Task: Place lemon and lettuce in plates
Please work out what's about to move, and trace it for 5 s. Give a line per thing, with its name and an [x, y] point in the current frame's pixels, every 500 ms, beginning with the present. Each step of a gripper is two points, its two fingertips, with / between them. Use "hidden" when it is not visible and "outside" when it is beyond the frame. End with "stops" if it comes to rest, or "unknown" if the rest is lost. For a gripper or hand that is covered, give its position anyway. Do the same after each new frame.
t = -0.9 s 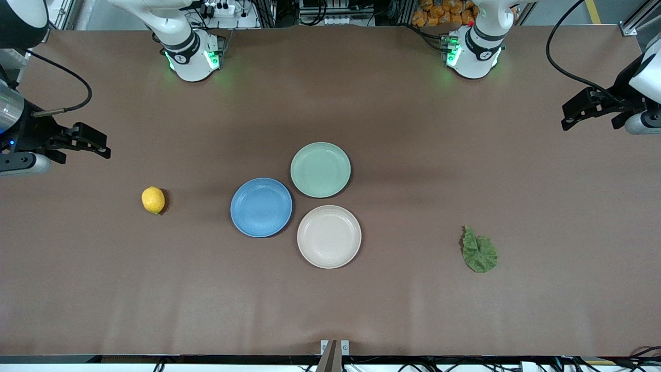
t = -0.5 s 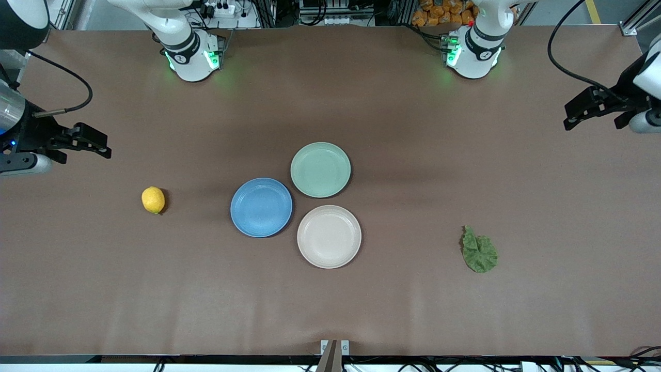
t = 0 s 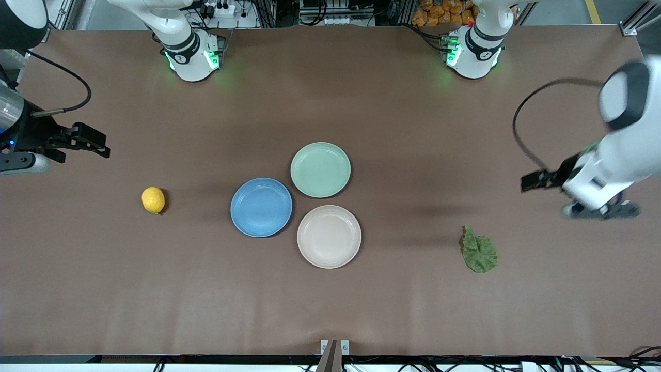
yellow lemon: [153, 199] [153, 199] [153, 199] [153, 199] [153, 199] [153, 199] [152, 201] [166, 210] [213, 212] [246, 211] [245, 210]
green lettuce leaf: [478, 251] [478, 251] [478, 251] [483, 254] [485, 257] [453, 255] [400, 245] [355, 235] [344, 235] stops
robot's left gripper: [524, 188]/[560, 188] [489, 232]/[519, 232] [472, 243]/[499, 243] [470, 245]/[493, 245] [485, 252]/[487, 252] [458, 254]/[458, 254] [392, 233]/[393, 233] [349, 227]/[349, 227] [339, 225]/[340, 225] [336, 226]/[354, 227] [371, 225]/[405, 223]
robot's right gripper: [67, 159]/[107, 154] [70, 169]/[106, 168] [93, 183]/[124, 184] [112, 199]/[142, 199] [129, 200]/[156, 198] [139, 199]/[165, 198] [146, 200]/[163, 198] [154, 209]/[172, 207] [215, 209]/[231, 210] [240, 207]/[257, 210] [233, 215]/[257, 218]

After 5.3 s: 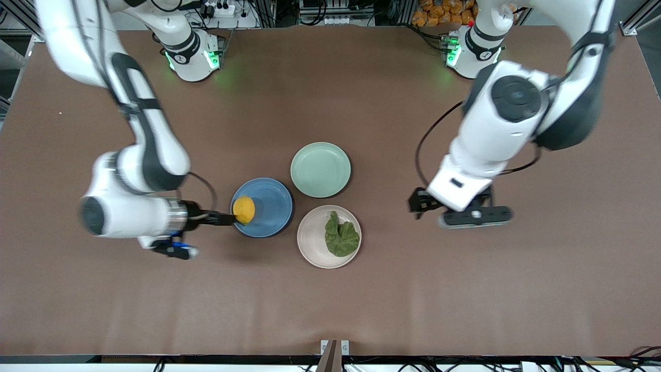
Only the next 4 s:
robot's left gripper: [418, 216]/[456, 213] [534, 191]/[577, 190] [582, 161]/[628, 157] [591, 130]/[636, 125] [578, 126]/[624, 122] [586, 120]/[631, 115] [573, 118]/[619, 114] [551, 119]/[596, 118] [550, 119]/[596, 118]
robot's right gripper: [208, 213]/[233, 218] [115, 194]/[146, 199] [59, 172]/[97, 174] [46, 147]/[86, 148] stops

